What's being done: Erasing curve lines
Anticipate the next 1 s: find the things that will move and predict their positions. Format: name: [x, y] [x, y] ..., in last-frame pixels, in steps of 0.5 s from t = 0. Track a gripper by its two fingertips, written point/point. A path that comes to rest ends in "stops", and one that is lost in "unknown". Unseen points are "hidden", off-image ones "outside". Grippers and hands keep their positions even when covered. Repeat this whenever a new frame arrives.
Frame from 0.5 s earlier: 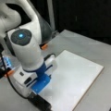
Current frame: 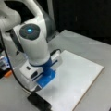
white robot gripper: [42, 86]/[52, 77] [47, 80]/[57, 71] [50, 74]/[60, 66]

